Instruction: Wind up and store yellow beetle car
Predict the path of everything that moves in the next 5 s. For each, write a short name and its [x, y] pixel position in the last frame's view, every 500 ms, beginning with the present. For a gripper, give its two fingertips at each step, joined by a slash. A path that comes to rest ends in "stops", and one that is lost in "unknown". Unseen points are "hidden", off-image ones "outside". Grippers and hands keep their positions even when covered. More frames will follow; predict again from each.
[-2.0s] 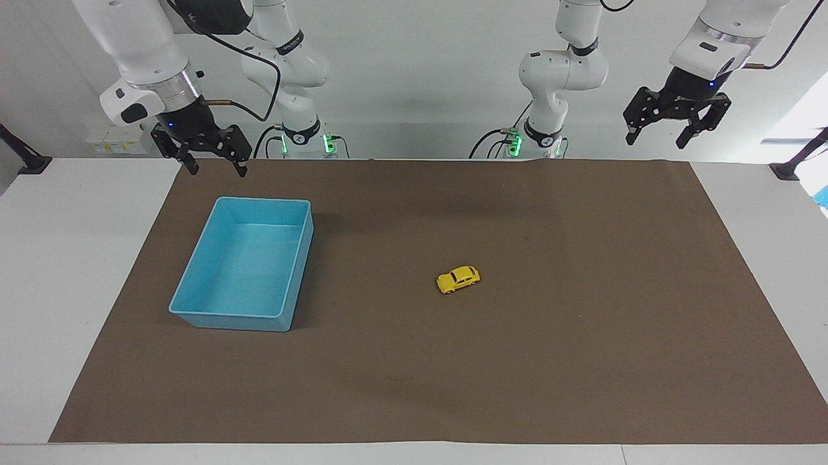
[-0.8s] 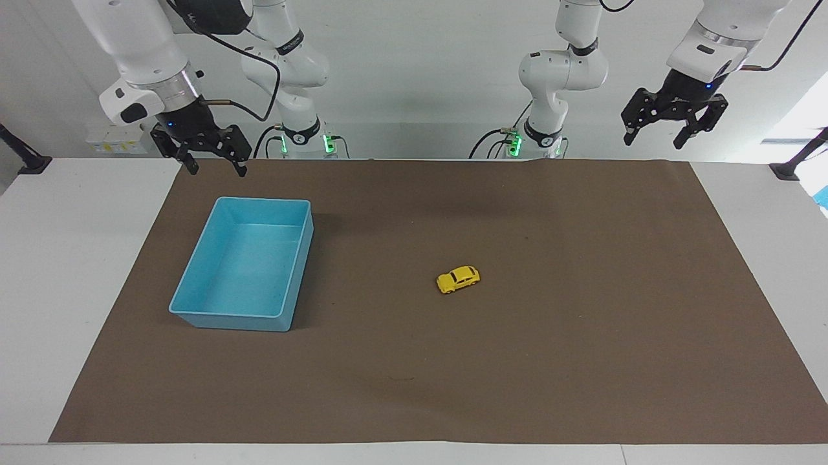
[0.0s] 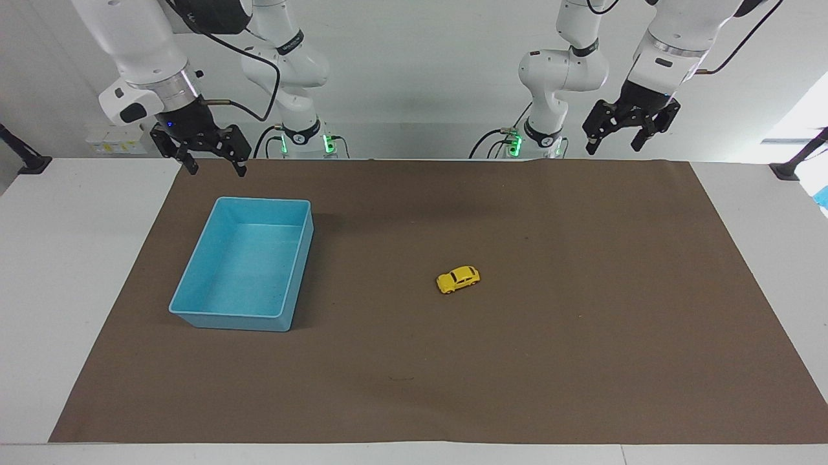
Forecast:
robot's left gripper: [593, 151]/[635, 147] [590, 172]/[609, 151] [589, 205]/[585, 174] [599, 237]/[575, 204] [583, 263]/[553, 232] [517, 294]/[493, 264] [482, 291]/[464, 263] [471, 292]/[454, 265] [459, 285]/[453, 272] [456, 284]/[452, 271] [469, 283]/[464, 270]

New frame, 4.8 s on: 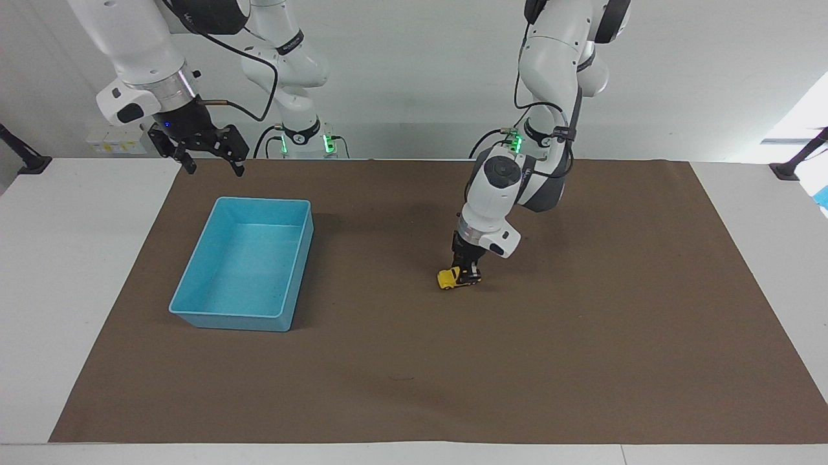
yellow beetle toy car: [459, 276] [493, 274] [515, 275] [514, 276] [443, 282] [357, 293] [326, 297] stops
robot's left gripper: [461, 284]/[457, 271] [493, 282]/[488, 269] [520, 283]/[515, 269] [537, 294]/[527, 270] [543, 296]/[530, 265] [544, 297]/[531, 266] [547, 299]/[534, 267] [581, 299]/[561, 266] [625, 272]/[601, 239] [633, 259]/[616, 225] [638, 216]/[642, 188]
robot's right gripper: [194, 170]/[239, 172] [194, 170]/[239, 172] [194, 170]/[238, 172] [193, 170]/[238, 172] [193, 170]/[238, 172] [193, 170]/[238, 172] [193, 170]/[238, 172] [196, 171]/[240, 173] [210, 182]/[252, 187] [246, 196]/[283, 207] [275, 210]/[302, 231]

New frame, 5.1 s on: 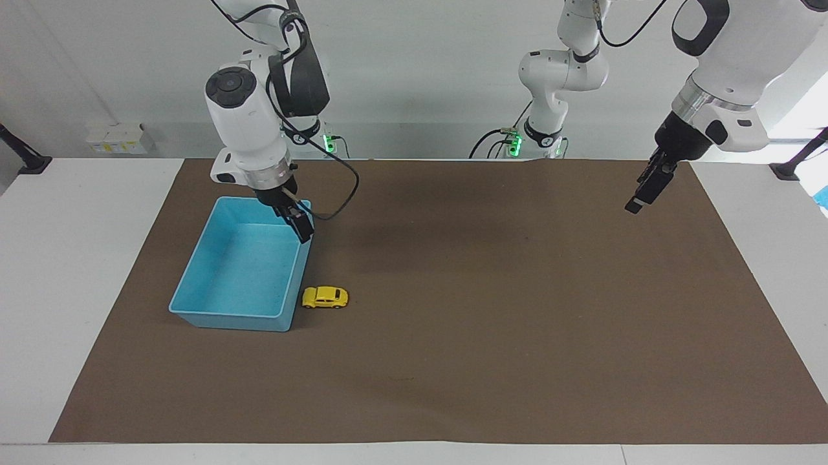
yellow beetle toy car: [325, 297] [325, 297] [325, 297] [325, 297] [324, 297] [324, 294] [327, 290] [328, 270] [321, 244] [299, 234] [271, 236]
robot's left gripper: [634, 209]/[644, 184] [634, 195]/[664, 183] [636, 190]/[678, 188] [628, 189]/[670, 189] [633, 156]/[676, 156] stops
robot's right gripper: [281, 214]/[304, 239] [293, 231]/[303, 261] [311, 254]/[312, 286] [322, 266]/[321, 298] [324, 277]/[322, 308] [321, 289]/[320, 304] [328, 284]/[328, 300] [325, 265]/[324, 281] [319, 236]/[322, 251] [294, 226]/[301, 240] [257, 230]/[271, 241]

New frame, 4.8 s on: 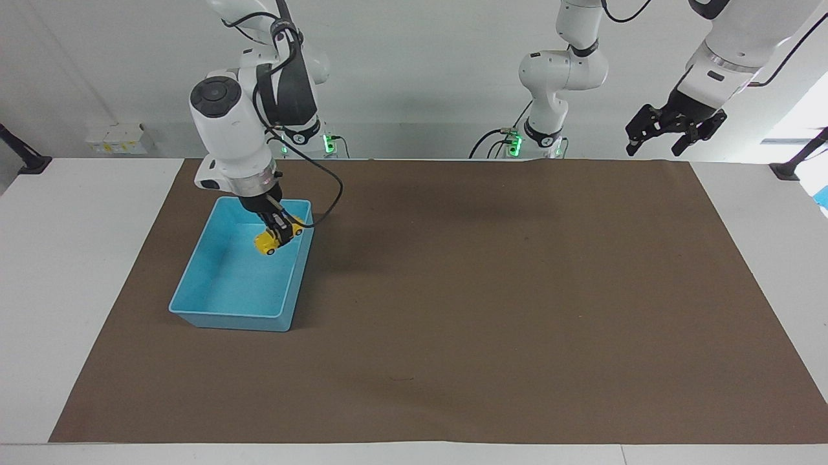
yellow beetle toy car: [278, 236] [262, 236] [248, 241] [250, 252] [262, 259] stops
robot's right gripper: [272, 229]/[283, 242] [253, 228]/[269, 236] [243, 235]/[260, 238] [243, 247]/[261, 249] [256, 257]/[272, 258] [241, 250]/[275, 252] [219, 233]/[257, 236] [194, 197]/[237, 201] [179, 161]/[225, 165] [173, 151]/[220, 156] [171, 150]/[217, 155]

